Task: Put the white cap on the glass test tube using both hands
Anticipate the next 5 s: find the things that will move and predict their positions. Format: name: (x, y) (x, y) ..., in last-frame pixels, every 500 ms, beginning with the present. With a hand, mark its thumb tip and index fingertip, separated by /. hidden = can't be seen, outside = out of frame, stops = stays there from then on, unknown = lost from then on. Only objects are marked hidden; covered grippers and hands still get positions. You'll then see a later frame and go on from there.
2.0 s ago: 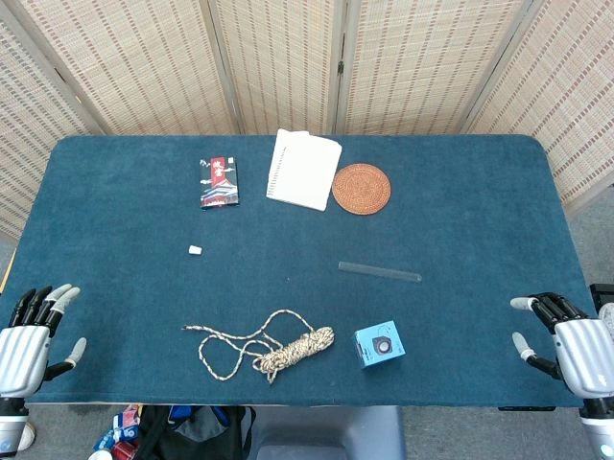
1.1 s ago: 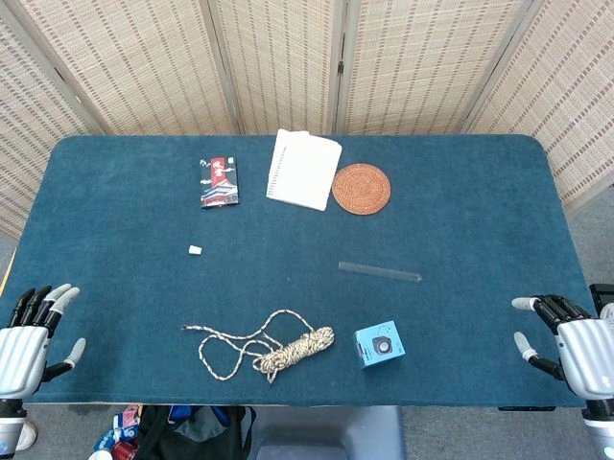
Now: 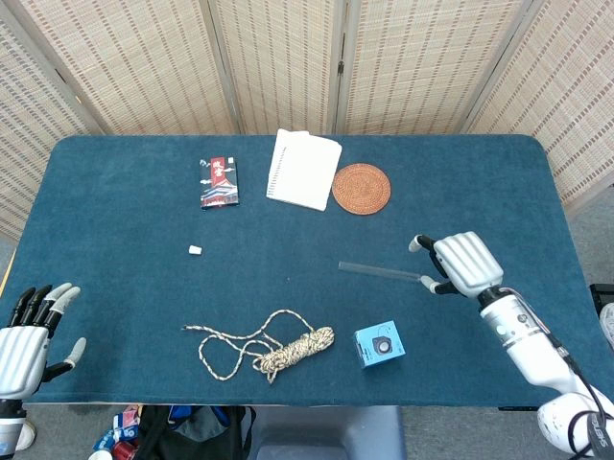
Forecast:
glass test tube: (380, 271) (380, 271) (380, 271) (380, 271) (380, 271) (380, 271) (382, 266) (402, 256) (441, 257) (453, 270) (459, 272)
left hand: (83, 339)/(78, 288) (86, 340)/(82, 289) (84, 342)/(80, 291) (84, 343)/(80, 292) (83, 344)/(79, 293) (81, 344)/(78, 294) (82, 336)/(79, 286) (100, 303)/(104, 257) (144, 272)/(156, 238) (170, 273)/(176, 247) (174, 270)/(179, 247)
right hand: (422, 278)/(411, 248) (396, 271)/(387, 243) (382, 276)/(376, 256) (378, 278)/(374, 261) (379, 278)/(376, 265) (379, 276)/(376, 265) (379, 272)/(377, 260) (398, 263)/(396, 250) (437, 264)/(434, 250) (448, 277)/(446, 262) (454, 279)/(452, 265)

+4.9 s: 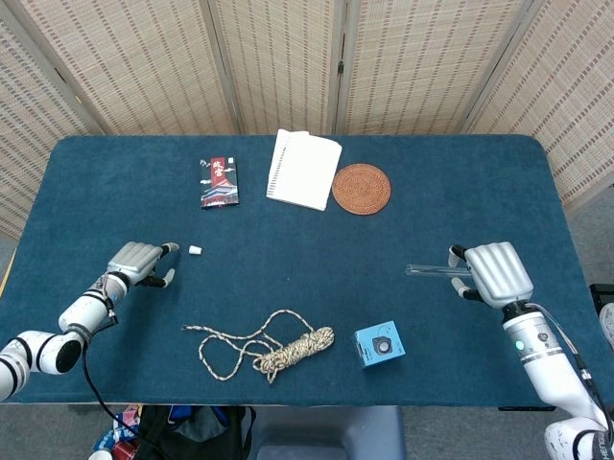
white cap: (195, 250) (196, 250) (200, 251) (204, 252) (204, 251) (204, 251) (204, 251) (204, 251) (204, 251) (204, 250) (205, 241)
glass test tube: (459, 272) (461, 273) (466, 274) (469, 275) (470, 274) (472, 275) (473, 275) (474, 276) (475, 276) (477, 275) (466, 275)
left hand: (173, 270)/(178, 247) (179, 270)/(184, 247) (189, 270)/(195, 248) (194, 269)/(203, 245) (187, 260)/(202, 222) (190, 259)/(200, 231) (200, 257)/(207, 238) (203, 256)/(209, 241) (203, 256)/(208, 243) (204, 255)/(208, 244) (204, 246)/(208, 234)
right hand: (454, 279)/(452, 264) (456, 280)/(455, 266) (460, 281)/(459, 267) (464, 282)/(463, 267) (464, 281)/(463, 267) (466, 282)/(465, 267) (466, 282)/(465, 267) (467, 282)/(466, 268) (468, 282)/(467, 268) (470, 282)/(469, 268) (460, 282)/(458, 268)

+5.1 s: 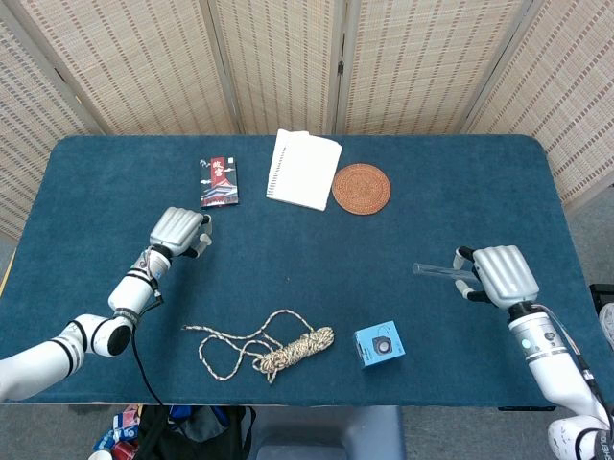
white cap: (205, 239) (205, 235) (230, 235) (252, 240) (266, 243) (270, 244) (272, 244) (272, 244) (272, 247) (272, 247) (269, 263)
glass test tube: (463, 275) (394, 272) (341, 267) (309, 265) (304, 265) (303, 265) (304, 266) (304, 266) (303, 266) (303, 266) (310, 264)
left hand: (204, 243)/(208, 232) (202, 241)/(207, 226) (226, 241)/(233, 227) (249, 246)/(255, 232) (263, 249)/(269, 235) (267, 251)/(274, 236) (268, 249)/(274, 236) (268, 250)/(274, 237) (268, 252)/(275, 239) (269, 253)/(275, 240) (256, 251)/(272, 205)
right hand: (458, 282)/(456, 267) (387, 278)/(385, 264) (335, 272)/(333, 258) (303, 269)/(301, 255) (299, 269)/(296, 255) (298, 269)/(296, 255) (299, 269)/(297, 256) (299, 269)/(297, 256) (298, 269)/(295, 256) (297, 269)/(295, 256) (310, 269)/(308, 256)

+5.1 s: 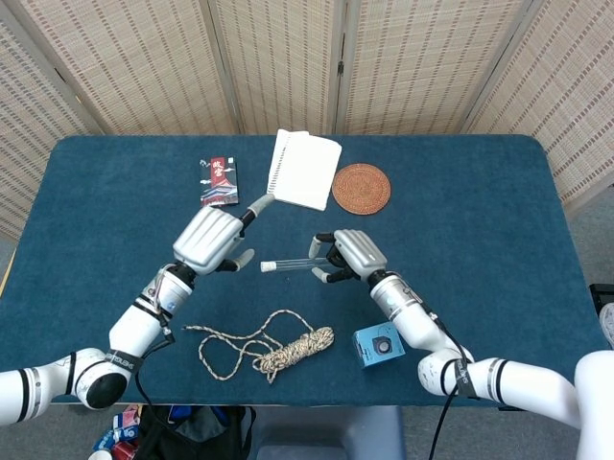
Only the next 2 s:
white cap: (269, 266) (296, 264) (290, 266) (289, 270) (290, 279)
glass test tube: (312, 264) (338, 263) (330, 267) (329, 271) (330, 280)
left hand: (252, 251)/(272, 196) (207, 240)/(220, 184) (195, 244)/(206, 189) (187, 247)/(197, 192) (174, 248)/(180, 194)
right hand: (314, 269)/(312, 256) (340, 267)/(338, 256) (329, 271)/(329, 260) (329, 273)/(328, 258) (335, 278)/(330, 241)

